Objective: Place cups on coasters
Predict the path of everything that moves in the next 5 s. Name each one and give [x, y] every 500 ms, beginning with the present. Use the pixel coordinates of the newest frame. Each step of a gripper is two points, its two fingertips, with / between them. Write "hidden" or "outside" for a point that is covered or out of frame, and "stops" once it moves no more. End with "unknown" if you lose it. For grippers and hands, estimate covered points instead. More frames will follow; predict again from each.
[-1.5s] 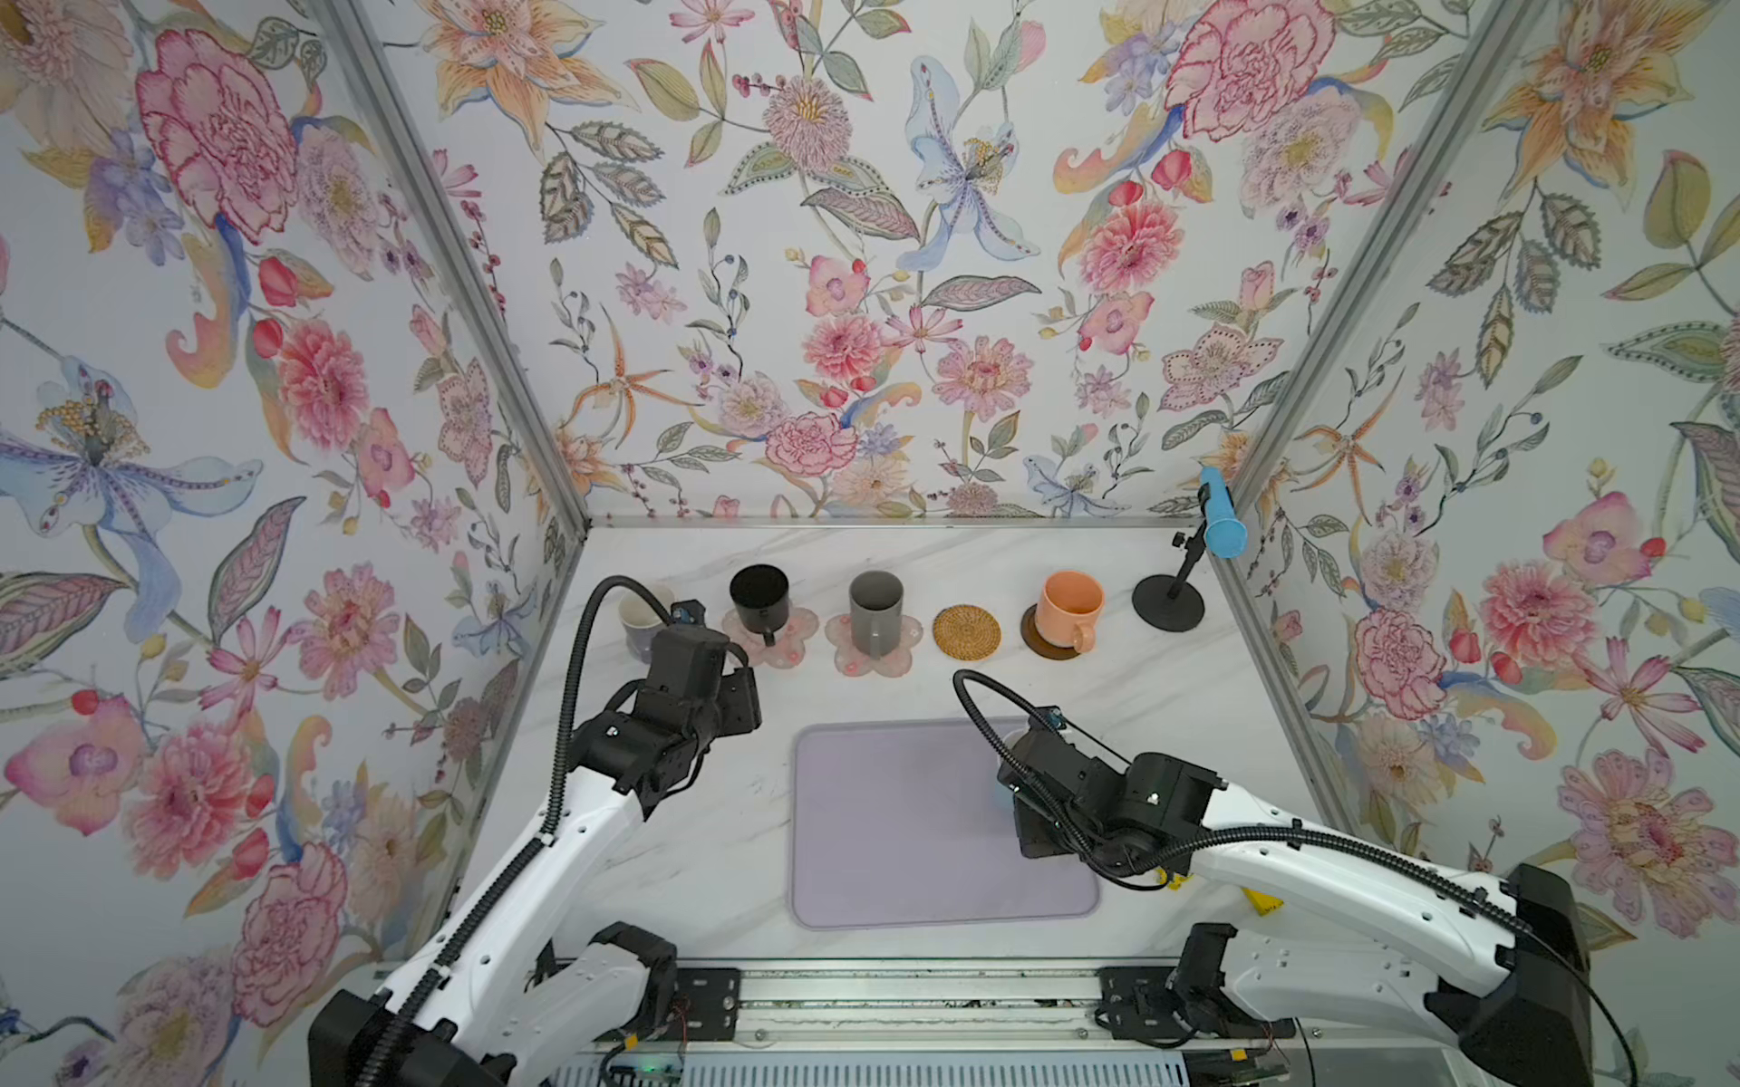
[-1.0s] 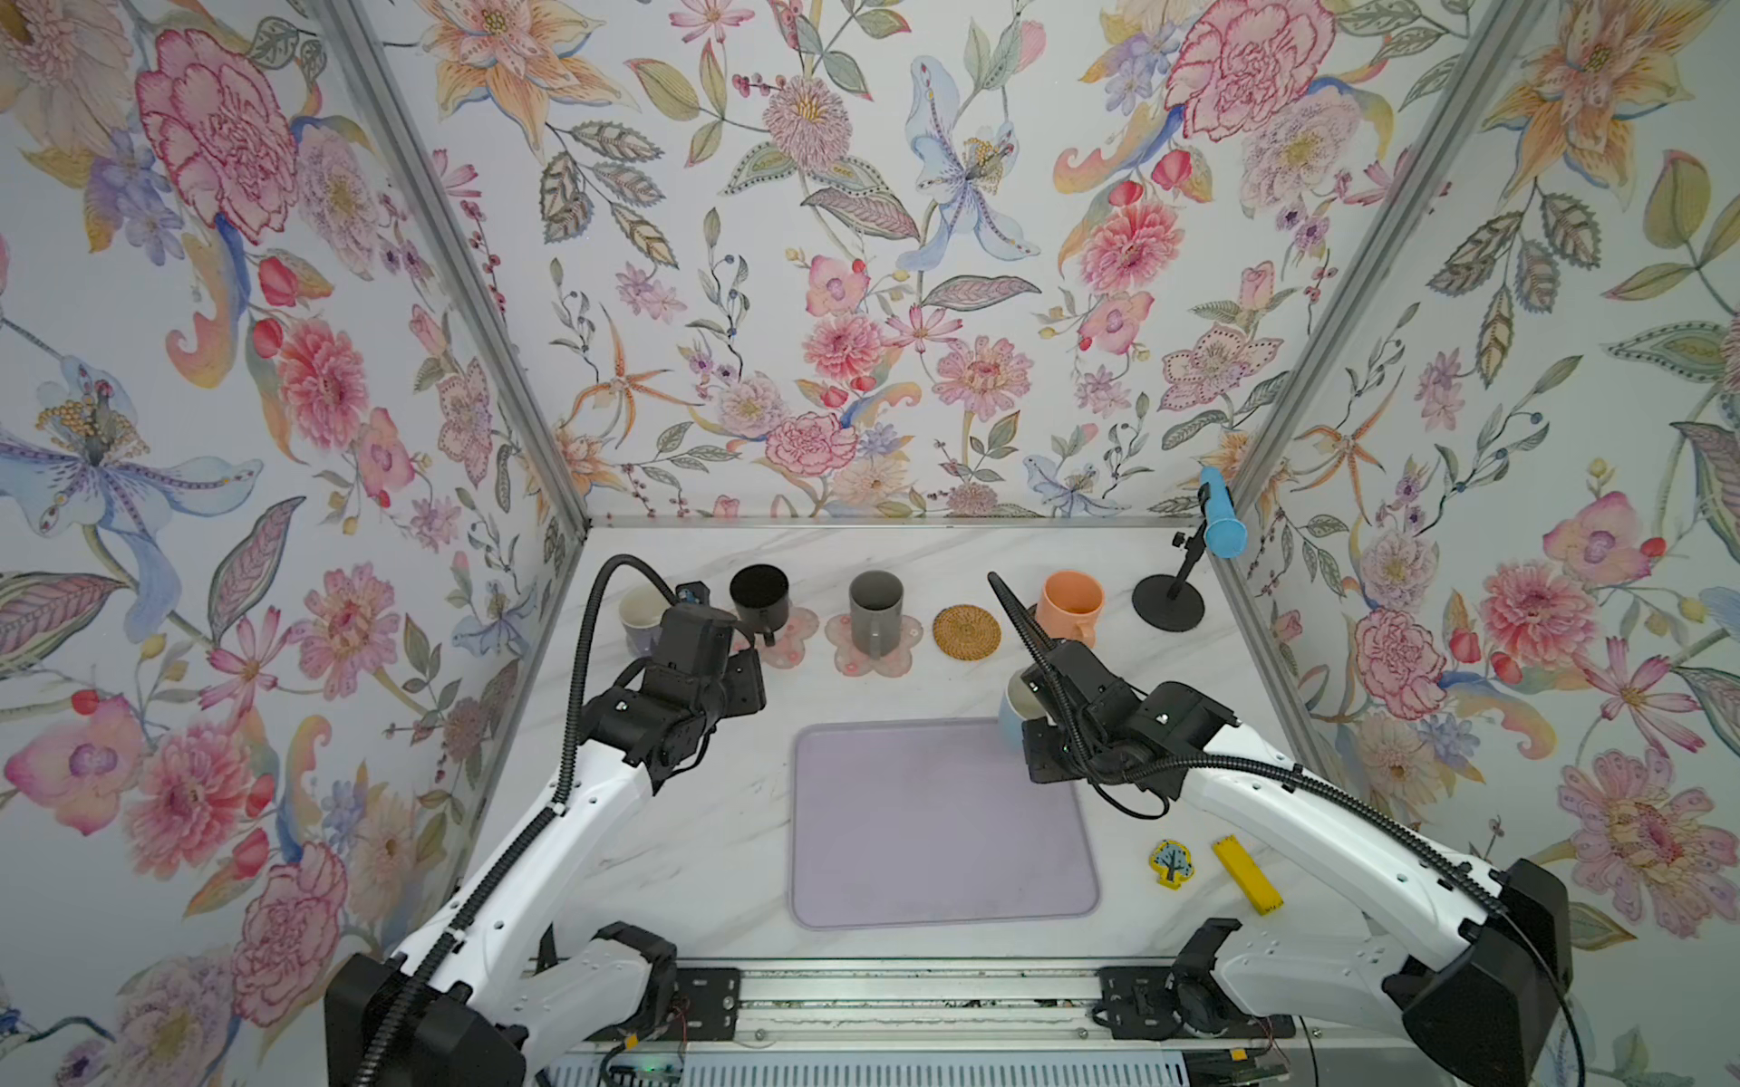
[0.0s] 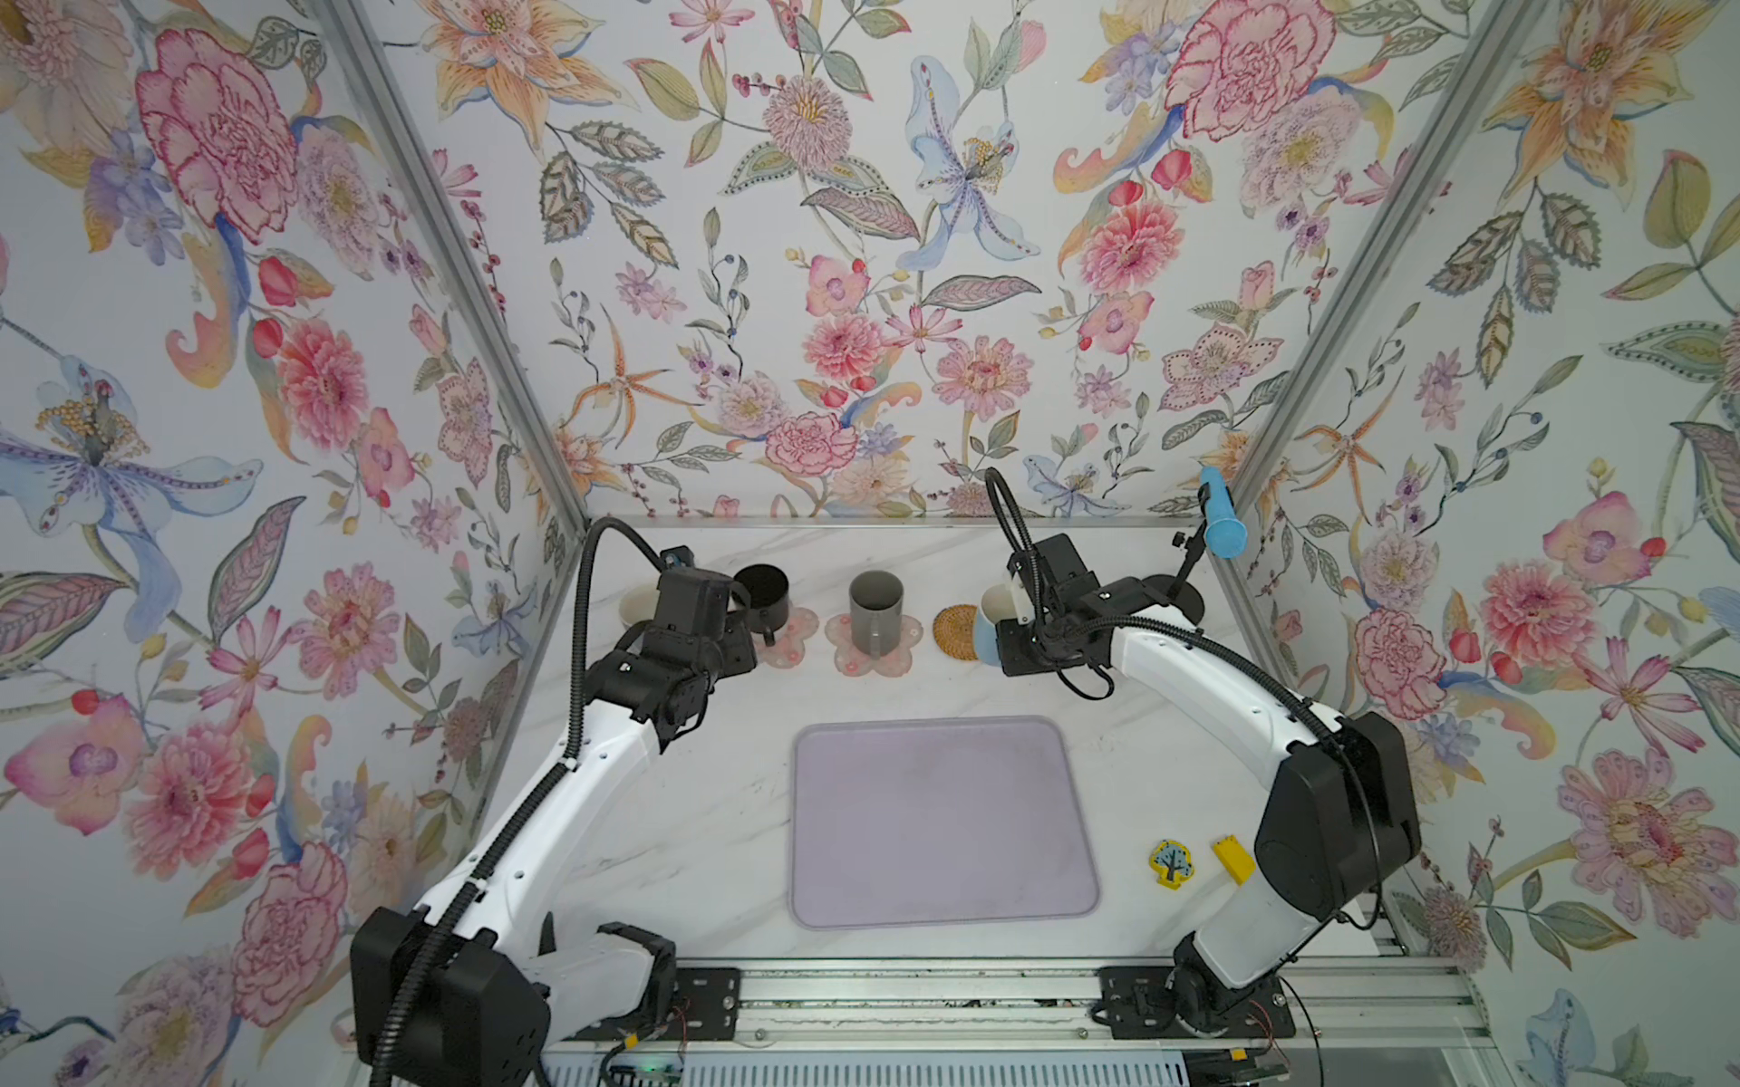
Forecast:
right gripper: [1006, 639]/[1017, 628] [995, 627]/[1006, 617] [984, 616]/[995, 606] [977, 614]/[988, 603] [978, 612]/[989, 601] [979, 611]/[990, 601] [979, 613]/[990, 602] [977, 616]/[988, 605] [974, 619]/[985, 608] [974, 619]/[989, 606] [975, 618]/[998, 600]

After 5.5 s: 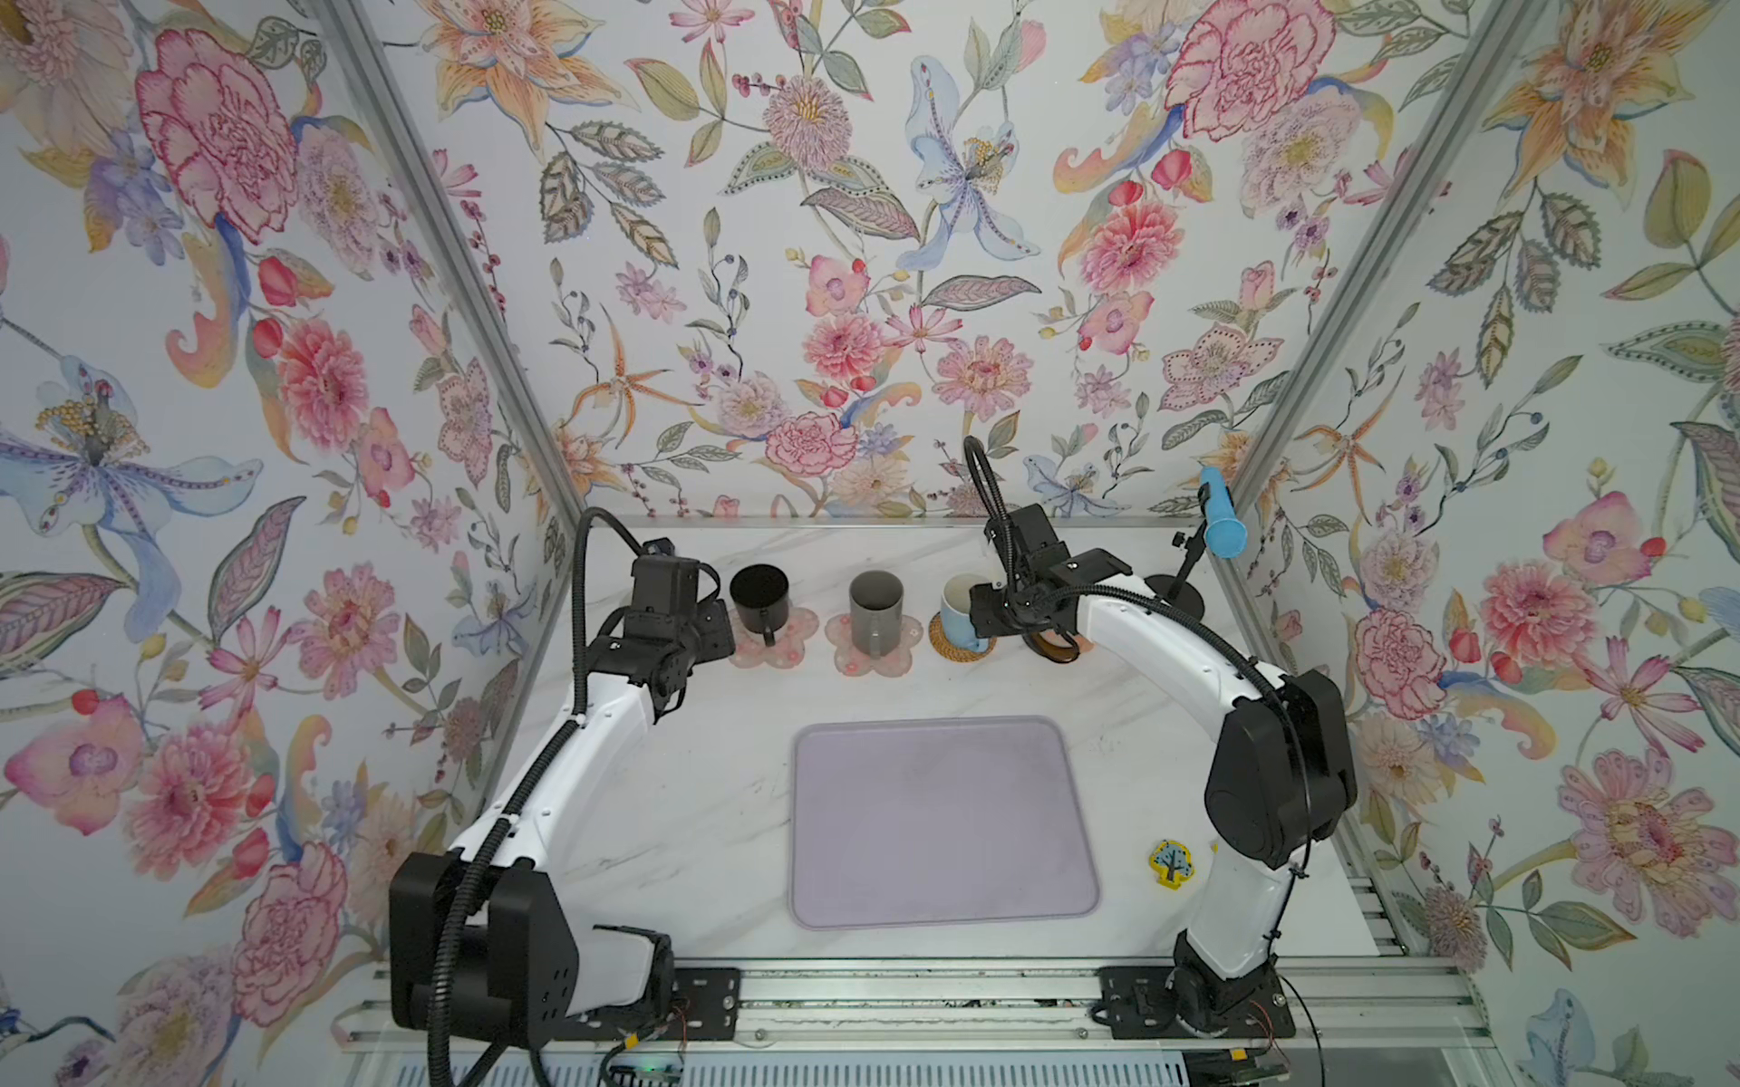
left gripper: [669, 617]/[718, 620] [649, 627]/[708, 626] [630, 636]/[698, 633] [610, 653]/[687, 646] [587, 698]/[672, 681] [588, 700]/[673, 682] [596, 692]/[679, 676] stops
right gripper: [976, 617]/[1006, 595] [1027, 636]/[1069, 622] [1079, 656]/[1132, 649] [1119, 673]/[1182, 674] [1113, 681]/[1180, 685] stops

